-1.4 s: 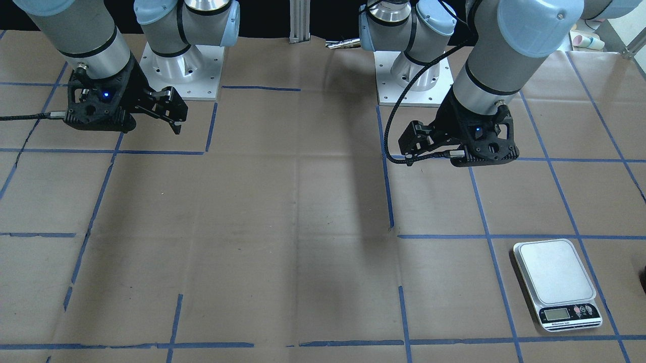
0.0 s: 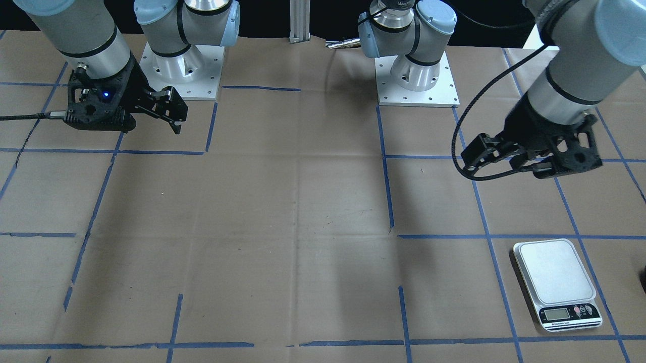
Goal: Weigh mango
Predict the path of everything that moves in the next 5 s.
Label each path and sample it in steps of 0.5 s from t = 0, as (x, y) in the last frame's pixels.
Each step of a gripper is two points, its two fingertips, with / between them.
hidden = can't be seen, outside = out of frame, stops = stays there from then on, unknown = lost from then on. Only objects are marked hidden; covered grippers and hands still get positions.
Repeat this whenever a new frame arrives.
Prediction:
red-yellow mango: hidden hidden hidden hidden hidden hidden hidden hidden (626, 275) (580, 276) (563, 276)
robot's left gripper: (509, 168)/(467, 175) (618, 193)/(575, 196) outside outside outside outside outside outside (630, 279)/(605, 281) (573, 279)/(550, 283) (580, 277)/(547, 283)

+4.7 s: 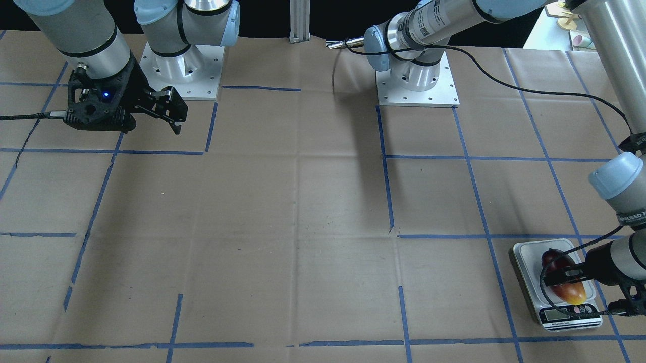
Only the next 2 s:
robot's left gripper: (571, 279)/(546, 283) (592, 276)/(557, 282) (592, 226)/(552, 234) (492, 178)/(448, 185) (455, 146)/(412, 150)

